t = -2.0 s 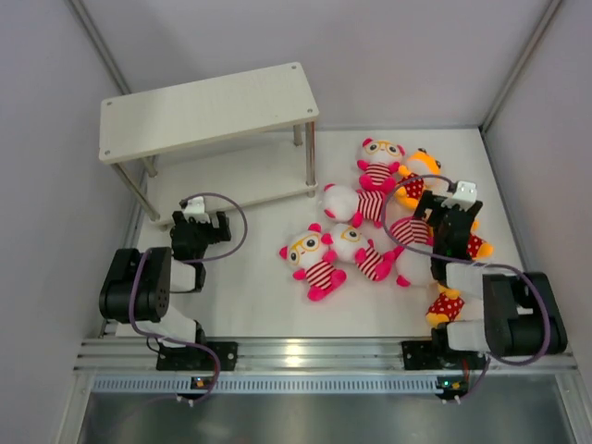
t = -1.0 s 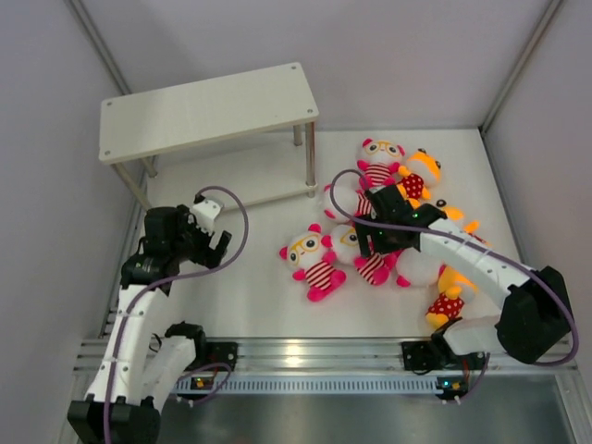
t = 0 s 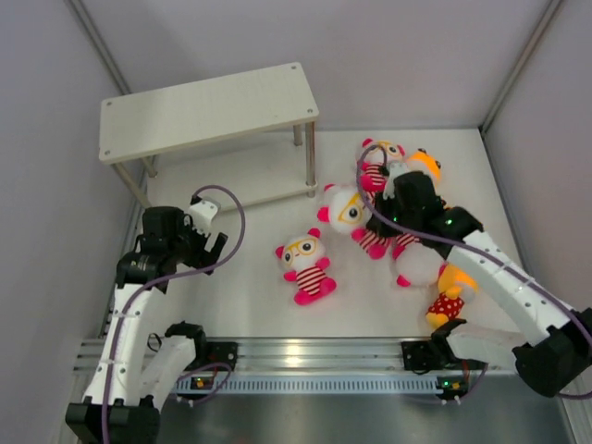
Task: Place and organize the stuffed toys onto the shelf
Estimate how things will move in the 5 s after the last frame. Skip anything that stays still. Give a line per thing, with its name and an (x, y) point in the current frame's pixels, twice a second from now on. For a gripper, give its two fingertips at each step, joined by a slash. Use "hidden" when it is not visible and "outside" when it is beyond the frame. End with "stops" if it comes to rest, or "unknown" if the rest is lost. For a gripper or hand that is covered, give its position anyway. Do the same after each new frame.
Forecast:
pink striped panda plush: (356, 218) (323, 36) (272, 72) (265, 72) (265, 75) (265, 81) (265, 82) (268, 82) (276, 80) (283, 78) (287, 77)
robot's left gripper: (189, 239)/(218, 256) (187, 240)/(217, 255) (188, 240)/(217, 255) (188, 240)/(218, 256) (189, 240)/(218, 256) (192, 228)/(221, 245) (196, 226)/(224, 244) (195, 228)/(223, 245) stops
robot's right gripper: (369, 225)/(370, 224) (333, 48)/(335, 48) (282, 84)/(283, 84) (270, 83)/(288, 88) (265, 73)/(294, 79) (291, 70)/(319, 73) (290, 88)/(309, 90) (299, 91)/(300, 91) (314, 92)/(315, 93) (316, 94)/(317, 95) (310, 90)/(312, 90)

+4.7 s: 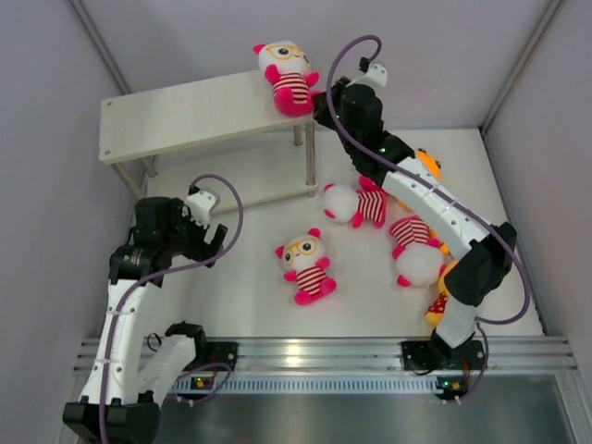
pink striped panda plush: (306, 265) (306, 265) (306, 265) (294, 263) (274, 259) (256, 223) (243, 185) (226, 149) (217, 110) (228, 95) (231, 92)
robot's left gripper: (193, 230)/(222, 247) (193, 231)/(222, 249) (190, 231)/(220, 248) (184, 237)/(214, 253) (189, 236)/(218, 254) (211, 207)/(235, 242) (211, 201)/(235, 231) (221, 206)/(221, 206) (219, 136)/(221, 136) (230, 124)/(232, 124) (234, 123)/(240, 123)
robot's right gripper: (315, 98)/(316, 98) (300, 87)/(322, 96) (342, 130)/(379, 132) (318, 292)/(342, 283) (306, 281)/(307, 281) (257, 238)/(258, 236) (246, 214)/(247, 213) (233, 191)/(234, 189) (264, 169)/(292, 149) (307, 166)/(338, 148) (325, 168)/(359, 153)

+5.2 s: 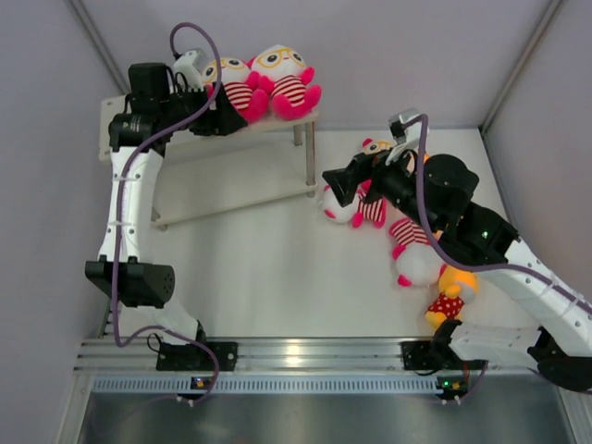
pink striped panda plush: (354, 204) (354, 204) (354, 214) (321, 226) (271, 234) (264, 236) (247, 222) (245, 221) (244, 223) (291, 206) (270, 208)
robot's left gripper: (224, 121)/(246, 122) (193, 118)/(227, 127) (181, 158)/(214, 171) (214, 199)/(237, 221) (244, 198)/(252, 235) (256, 228)/(256, 228) (240, 207)/(242, 209) (242, 207)/(243, 208) (237, 203)/(245, 211) (216, 193)/(237, 218) (220, 206)/(235, 233)
robot's right gripper: (326, 171)/(360, 156) (377, 173)/(404, 174) (361, 202)/(376, 203) (339, 222)/(340, 221) (288, 229)/(288, 229) (269, 227)/(269, 226) (295, 240)/(316, 215) (254, 235)/(274, 203) (249, 223)/(250, 222) (309, 205)/(309, 205) (283, 205)/(283, 205)

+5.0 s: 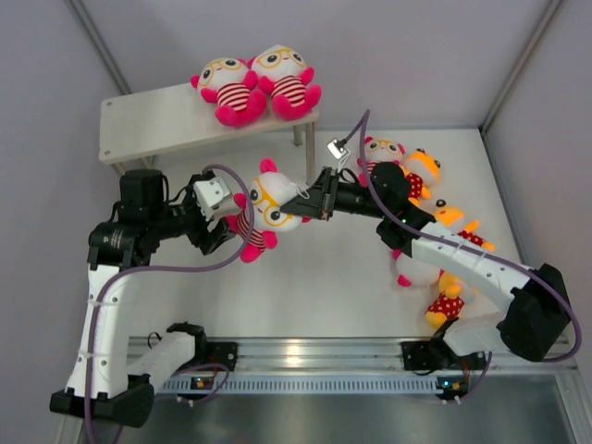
pink striped panda plush: (268, 208) (256, 193) (244, 178) (198, 139) (150, 92) (139, 104) (161, 96) (177, 95) stops
pink striped panda plush: (416, 252) (416, 252) (416, 252) (416, 252) (416, 252) (416, 252) (416, 252) (416, 252) (416, 252) (416, 252) (396, 250)
robot's left gripper: (220, 206)/(235, 233) (226, 217)/(230, 225) (221, 217)/(221, 217) (166, 179)/(166, 179) (123, 123)/(124, 123) (146, 123)/(146, 123) (166, 123)/(166, 123) (183, 126)/(183, 126) (171, 130)/(192, 122) (146, 129)/(180, 123) (140, 145)/(178, 146)
robot's right gripper: (281, 207)/(281, 207) (275, 205)/(275, 205) (274, 198)/(284, 196) (312, 195)/(333, 187) (317, 204)/(339, 195) (328, 201)/(353, 192) (331, 201)/(357, 193) (333, 202)/(360, 194) (338, 197)/(369, 189) (390, 206)/(423, 212) (403, 229)/(404, 229)

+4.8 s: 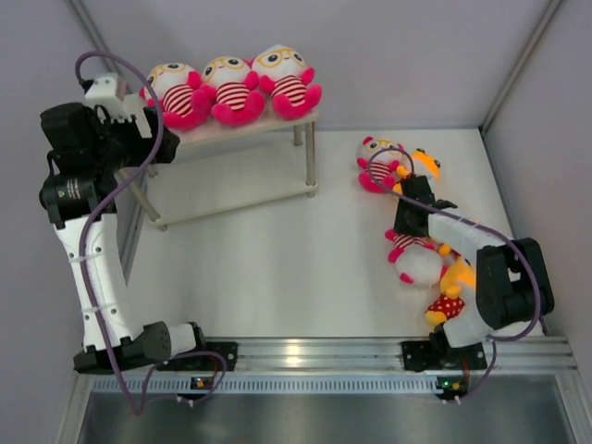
pink striped panda plush: (415, 255) (357, 238) (290, 225) (255, 216) (249, 212) (250, 213) (248, 219) (205, 222) (152, 227) hidden (88, 164)
orange polka-dot plush: (452, 291) (435, 287) stops
robot's left gripper: (140, 138)/(177, 137) (157, 148)/(192, 159) (195, 169)/(219, 186) (202, 174)/(223, 191) (209, 174)/(224, 187) (210, 169)/(223, 179) (228, 181)/(228, 181) (207, 185)/(207, 185) (158, 213)/(158, 213) (121, 190)/(121, 190) (105, 150)/(106, 150)
robot's right gripper: (400, 229)/(412, 231) (350, 209)/(351, 208) (269, 217)/(270, 215) (235, 211)/(235, 209) (232, 209)/(232, 207) (232, 209)/(233, 207) (226, 210)/(226, 208) (222, 229)/(237, 195) (237, 254)/(252, 220) (244, 255)/(258, 220) (244, 256)/(258, 221)

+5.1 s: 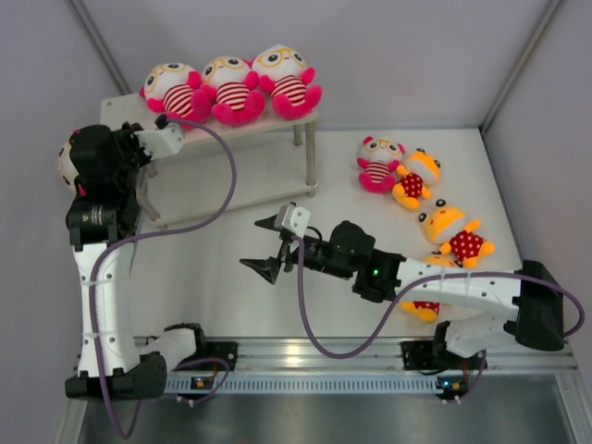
pink striped panda plush: (88, 164) (95, 111) (115, 115) (121, 116) stops
robot's left gripper: (106, 134)/(106, 134) (123, 98)/(123, 98) (158, 122)/(158, 122) (165, 115)/(164, 129) (163, 108)/(161, 135) (160, 103)/(172, 139) (100, 105)/(101, 105) (81, 113)/(81, 113) (84, 102)/(87, 102) (46, 119)/(92, 116) (79, 151)/(121, 153)
robot's right gripper: (240, 257)/(255, 222) (227, 254)/(242, 220) (227, 255)/(242, 221) (231, 258)/(245, 224) (231, 259)/(245, 224) (232, 259)/(247, 225) (242, 252)/(259, 222) (267, 239)/(287, 212) (305, 207)/(330, 193) (405, 168)/(432, 179) (404, 177)/(420, 187)

